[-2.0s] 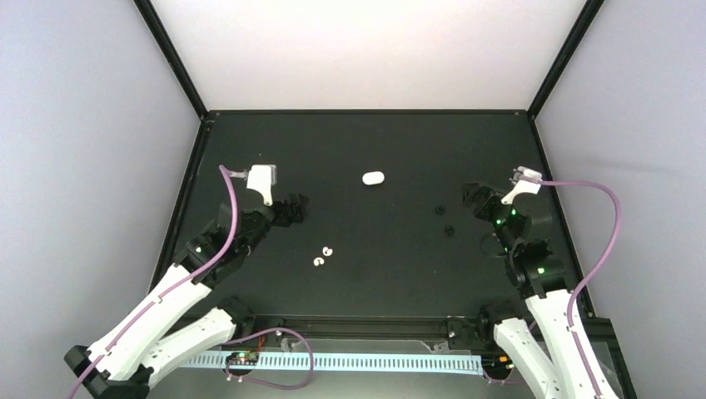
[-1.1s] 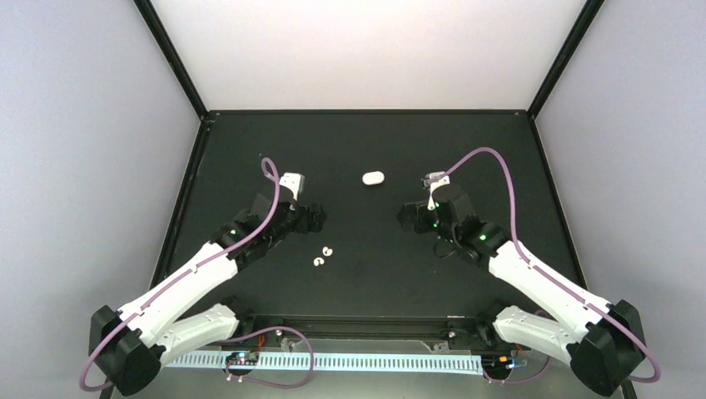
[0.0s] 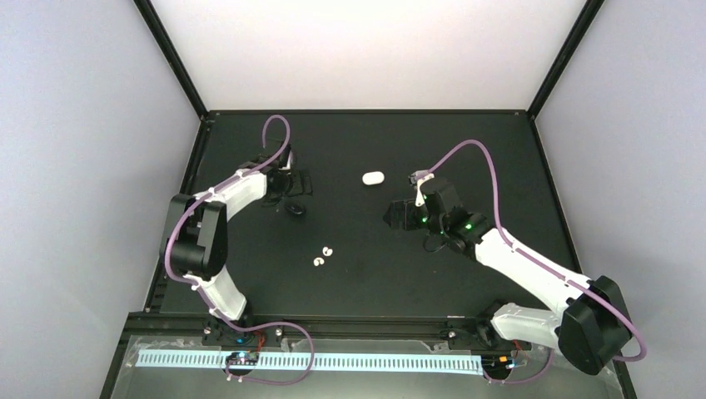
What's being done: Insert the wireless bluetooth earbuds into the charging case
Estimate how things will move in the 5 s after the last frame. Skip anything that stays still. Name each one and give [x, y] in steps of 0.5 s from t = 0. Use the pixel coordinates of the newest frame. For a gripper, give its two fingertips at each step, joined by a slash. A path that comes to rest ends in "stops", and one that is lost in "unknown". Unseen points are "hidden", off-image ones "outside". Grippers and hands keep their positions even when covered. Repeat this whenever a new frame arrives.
black charging case: [297, 211] [298, 211] [300, 212] hidden [302, 212] [305, 213] [305, 213] [306, 213] stops
left gripper: [310, 180]/[312, 194] [312, 184]/[315, 197] [317, 189]/[320, 202] [321, 201]/[321, 215] [317, 204]/[313, 215] [318, 207]/[312, 218] [317, 208]/[311, 218] [317, 209]/[306, 217] [320, 213]/[304, 218] [322, 217]/[304, 220] [324, 218]/[304, 219]

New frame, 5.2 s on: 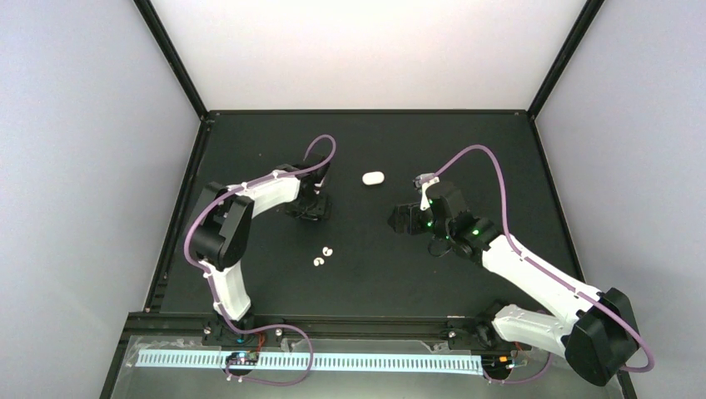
black charging case: [312, 215] [311, 215] [311, 215] [310, 216] [343, 204] [349, 212] [354, 221] stops
left gripper: [324, 217]/[303, 218] [323, 217]/[302, 217] [322, 218]/[302, 217] [320, 219]/[301, 217] [348, 198]/[344, 211] [353, 206]/[350, 221] [358, 214]/[355, 231] stops
right gripper: [389, 216]/[389, 225] [389, 216]/[389, 225] [390, 217]/[390, 226] [390, 218]/[390, 227] [385, 202]/[387, 209] [375, 206]/[376, 215] [363, 209]/[364, 221] [352, 208]/[354, 221] stops

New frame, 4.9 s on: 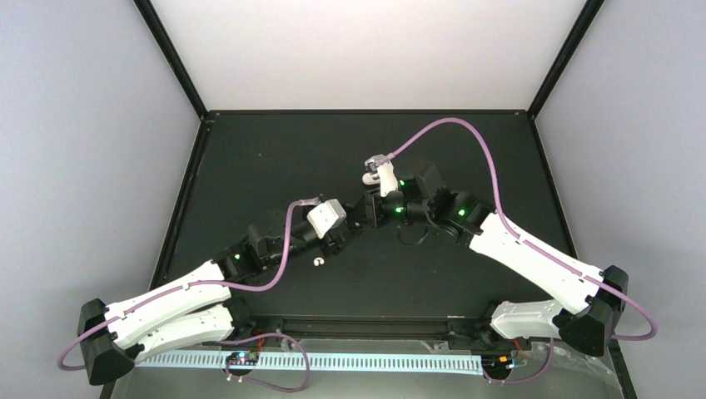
black charging case: [355, 223] [358, 222] [378, 228] [392, 244] [382, 251] [379, 247] [379, 242] stops
left gripper: [359, 215]/[356, 233] [360, 210]/[360, 238] [367, 222]/[366, 265] [379, 242]/[369, 284] [384, 241]/[377, 271] [385, 241]/[381, 264] [385, 239]/[382, 261] [385, 240]/[383, 260] [385, 240]/[382, 259] stops
right gripper: [350, 213]/[354, 225] [352, 213]/[357, 225] [374, 222]/[377, 235] [392, 241]/[393, 255] [383, 248]/[388, 261] [381, 245]/[386, 257] [383, 240]/[387, 253] [382, 238]/[387, 252] [382, 238]/[387, 252] [385, 232]/[387, 253] [388, 224]/[387, 254]

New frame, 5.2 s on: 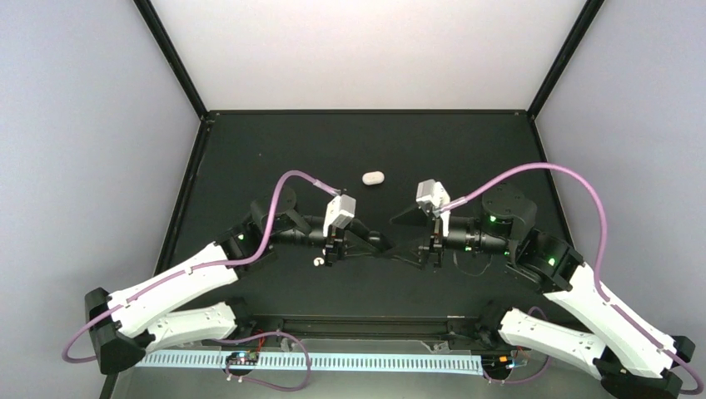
black charging case: [377, 239] [347, 190] [325, 199] [333, 220] [327, 243] [331, 245] [339, 237] stops
left gripper: [385, 240]/[379, 254] [355, 189]/[351, 202] [332, 197]/[333, 209] [341, 219]/[340, 231] [335, 242]/[333, 255] [340, 244]/[336, 256] [345, 237]/[343, 249] stops
right gripper: [389, 220]/[387, 255] [422, 165]/[393, 201] [372, 158]/[382, 180] [380, 171]/[365, 190] [382, 193]/[357, 226] [374, 203]/[353, 244] [367, 205]/[344, 243] [365, 204]/[339, 241] stops

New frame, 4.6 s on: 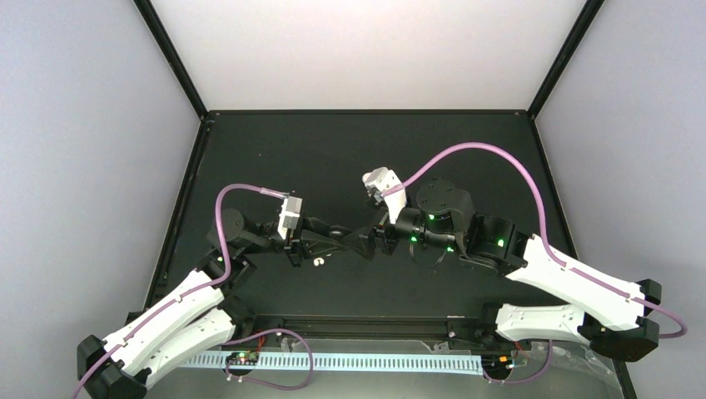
black charging case: [341, 235] [342, 233] [340, 233] [327, 217] stops
left gripper: [346, 235]/[345, 247] [347, 236]/[347, 248] [345, 236]/[344, 248] [334, 221]/[333, 232] stops
right gripper: [365, 203]/[338, 239] [370, 199]/[342, 236] [382, 195]/[352, 232] [403, 193]/[389, 200] [432, 204]/[429, 219] [445, 205]/[446, 218] [443, 202]/[443, 213] [440, 201]/[439, 212] stops

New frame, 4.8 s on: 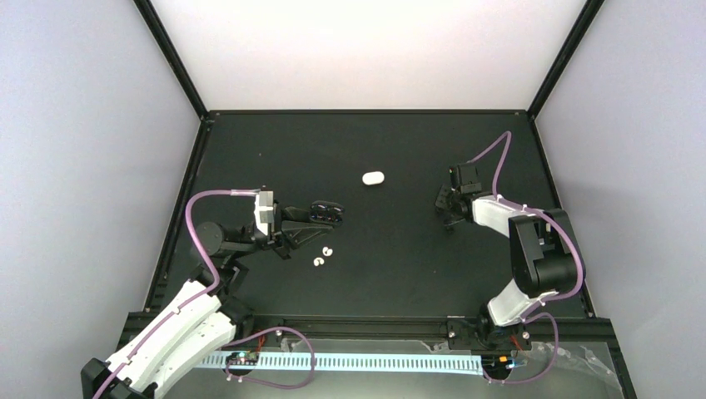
right gripper: [438, 198]/[438, 209] [438, 200]/[437, 210] [438, 201]/[437, 212] [436, 200]/[438, 211] [434, 200]/[439, 211] [432, 199]/[438, 210] [431, 199]/[437, 210] [430, 199]/[436, 210] [426, 199]/[432, 209] [421, 199]/[426, 207] [407, 204]/[412, 213]

